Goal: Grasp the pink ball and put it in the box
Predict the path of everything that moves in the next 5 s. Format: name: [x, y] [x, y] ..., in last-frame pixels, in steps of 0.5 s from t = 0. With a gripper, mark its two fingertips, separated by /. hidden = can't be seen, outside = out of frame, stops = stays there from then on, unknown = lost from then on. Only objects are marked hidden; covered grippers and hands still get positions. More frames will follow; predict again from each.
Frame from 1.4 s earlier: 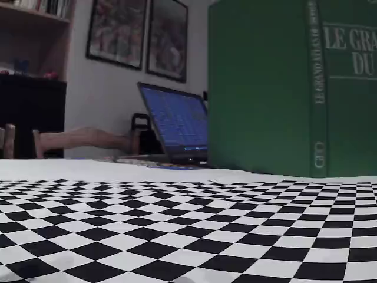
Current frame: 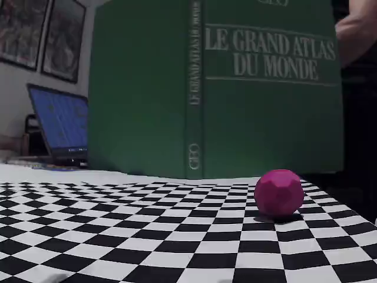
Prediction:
pink faceted ball: [279, 193] [257, 194] [235, 195] [222, 195] [215, 195] [209, 195] [205, 195] [201, 196] [192, 196] [187, 196] [184, 196]
robot gripper: outside outside outside outside outside outside outside outside [113, 2]/[230, 0] [115, 9]/[229, 6] [117, 20]/[228, 16]

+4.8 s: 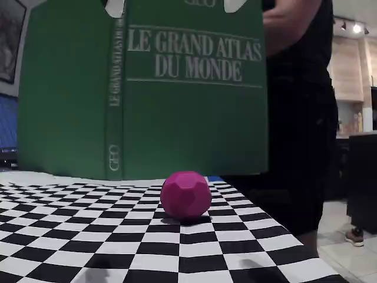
pink faceted ball: [186, 196] [181, 196] [176, 196] [172, 196] [172, 196] [173, 196] [174, 196] [180, 195] stops
robot gripper: [116, 16]/[229, 11] [118, 27]/[228, 23] [120, 47]/[227, 43] [122, 67]/[227, 64] [124, 81]/[227, 78] [127, 95]/[227, 92] [129, 109]/[226, 107] [131, 124]/[225, 122] [133, 137]/[225, 135] [136, 147]/[224, 145] [138, 156]/[224, 155]

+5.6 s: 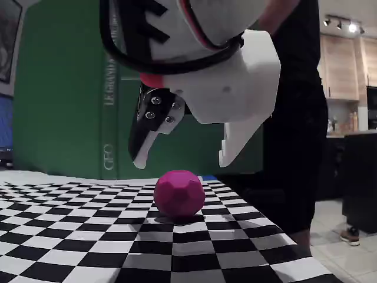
pink faceted ball: [179, 195] [181, 195] [184, 195] [183, 195] [183, 195] [183, 195] [184, 195] [185, 195] [187, 195] [190, 184] [194, 172]
robot gripper: [141, 167]/[223, 166] [142, 172]/[222, 171] [143, 178]/[221, 176] [143, 187]/[222, 185] [143, 195]/[223, 194] [142, 203]/[223, 201] [142, 207]/[223, 205] [142, 209]/[223, 207] [142, 210]/[223, 209] [150, 202]/[223, 201] [159, 192]/[224, 191]

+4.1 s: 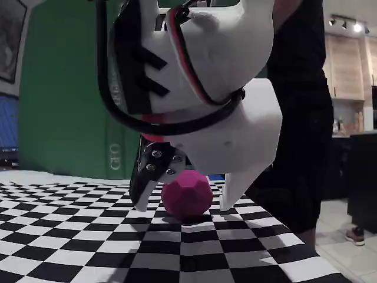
pink faceted ball: [187, 195] [191, 182] [195, 169] [199, 156] [199, 131] [198, 107] [197, 82] [197, 77] [197, 72] [197, 67] [197, 62]
robot gripper: [142, 210]/[223, 209] [152, 200]/[223, 199] [161, 190]/[224, 188] [171, 180]/[224, 178] [170, 156]/[223, 154] [170, 132]/[223, 129] [170, 108]/[223, 105] [169, 103]/[222, 100] [169, 98]/[222, 95] [169, 92]/[222, 90] [169, 87]/[222, 84]

